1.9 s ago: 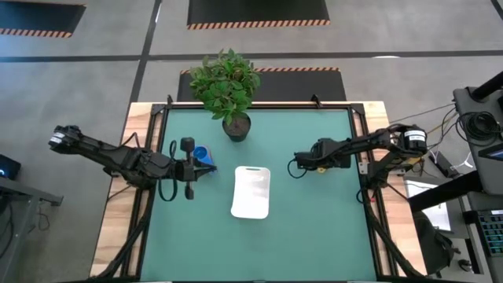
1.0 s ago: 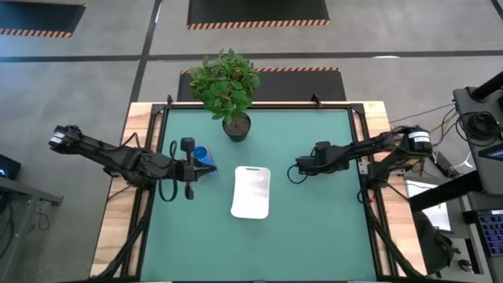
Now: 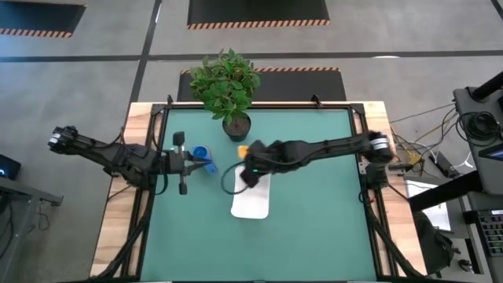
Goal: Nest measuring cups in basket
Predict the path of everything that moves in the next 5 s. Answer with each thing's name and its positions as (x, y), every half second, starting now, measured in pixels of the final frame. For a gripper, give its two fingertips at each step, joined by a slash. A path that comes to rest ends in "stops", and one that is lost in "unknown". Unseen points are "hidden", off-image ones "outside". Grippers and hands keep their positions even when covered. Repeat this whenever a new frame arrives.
yellow measuring cup: (246, 155) (222, 153) (206, 153) (200, 153) (200, 152) (202, 154) (204, 157) (204, 157) hidden hidden hidden
robot's left gripper: (210, 161)/(210, 161) (205, 162)/(205, 162) (198, 158)/(198, 158) (197, 158)/(197, 158) (197, 158)/(197, 158) (197, 158)/(197, 158) (200, 162)/(200, 162) (217, 174)/(217, 174) (227, 176)/(227, 176) (221, 164)/(221, 164) (218, 159)/(218, 159)
robot's right gripper: (254, 165)/(259, 160) (226, 164)/(230, 158) (215, 161)/(219, 155) (206, 159)/(210, 153) (207, 158)/(211, 152) (207, 161)/(212, 153) (229, 166)/(231, 159) (253, 181)/(253, 181) (264, 178)/(264, 178) (274, 175)/(274, 175) (274, 175)/(274, 175)

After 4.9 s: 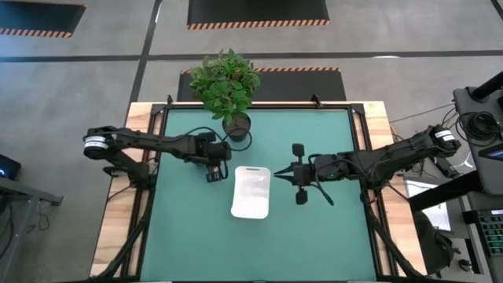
robot's left gripper: (218, 159)/(218, 159) (216, 159)/(216, 159) (218, 160)/(218, 160) (216, 161)/(216, 161) (216, 161)/(216, 161) (216, 161)/(216, 161) (215, 163)/(215, 163) (217, 162)/(217, 162) (209, 183)/(209, 183) (208, 177)/(208, 177) (209, 175)/(209, 175)

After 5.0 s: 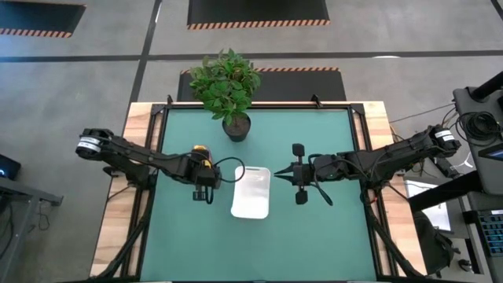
robot's left gripper: (209, 175)/(209, 175) (207, 171)/(207, 171) (204, 168)/(204, 168) (204, 168)/(204, 170) (204, 164)/(204, 174) (203, 163)/(202, 174) (203, 163)/(203, 176) (204, 160)/(202, 174) (203, 157)/(201, 171) (199, 154)/(198, 168) (199, 156)/(197, 167)

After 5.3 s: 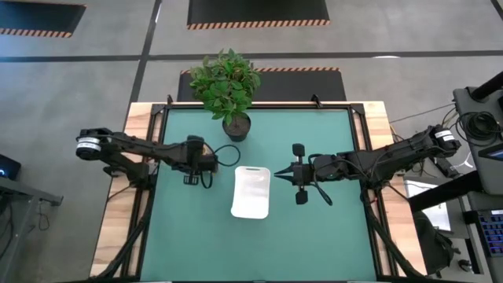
yellow measuring cup: (204, 157) (204, 156) (205, 154) (217, 162) (228, 172) (239, 181) (249, 191) stops
gray measuring cup: hidden hidden (204, 155) (217, 162) (228, 170) (238, 179) (249, 188) stops
robot's left gripper: (198, 156)/(197, 164) (198, 158)/(198, 162) (199, 157)/(198, 161) (206, 161)/(205, 166) (229, 177)/(227, 181) (242, 187)/(239, 191) (244, 190)/(241, 193) stops

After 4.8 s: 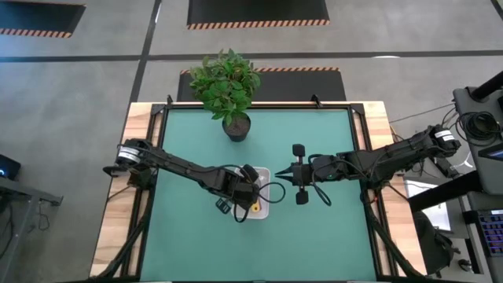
robot's left gripper: (246, 189)/(242, 193) (245, 188)/(240, 194) (241, 184)/(237, 192) (228, 176)/(227, 182) (212, 170)/(212, 172) (204, 164)/(204, 166) (198, 160)/(199, 162) (195, 147)/(196, 149) stops
robot's right gripper: (275, 175)/(275, 175) (275, 176)/(275, 175) (276, 179)/(276, 179) (287, 170)/(287, 170) (302, 175)/(302, 175) (310, 174)/(310, 174) (316, 172)/(316, 172) (317, 172)/(317, 172) (315, 168)/(315, 168) stops

